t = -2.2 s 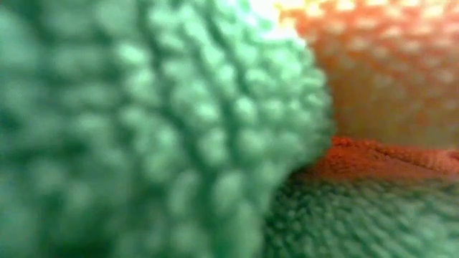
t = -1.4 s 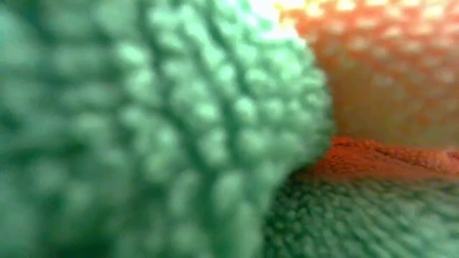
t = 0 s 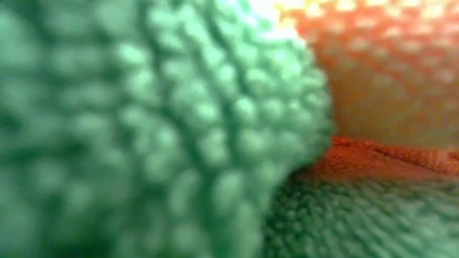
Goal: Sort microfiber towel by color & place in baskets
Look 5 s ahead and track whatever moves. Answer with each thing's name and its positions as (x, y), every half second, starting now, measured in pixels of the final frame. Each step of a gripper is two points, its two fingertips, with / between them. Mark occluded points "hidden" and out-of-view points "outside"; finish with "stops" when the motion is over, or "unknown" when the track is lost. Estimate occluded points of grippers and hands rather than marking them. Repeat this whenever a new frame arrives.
orange microfiber towel: (384, 87) (384, 87) (384, 87) (384, 87) (384, 91) (367, 75) (348, 72) (328, 68) (271, 49) (232, 37) (234, 39)

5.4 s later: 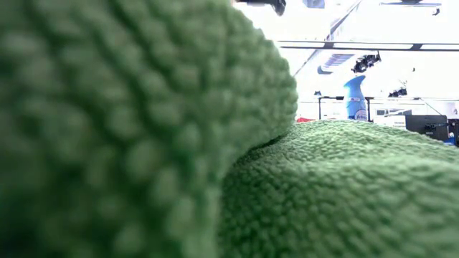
black robot gripper: (235, 1)/(246, 4) (242, 7)/(250, 20) (243, 10)/(258, 29) (237, 10)/(262, 37) (232, 7)/(256, 31) (232, 6)/(255, 28) (250, 32)/(270, 49) (291, 95)/(301, 92) (307, 100)/(340, 96) (309, 78)/(355, 96) (304, 86)/(357, 100)

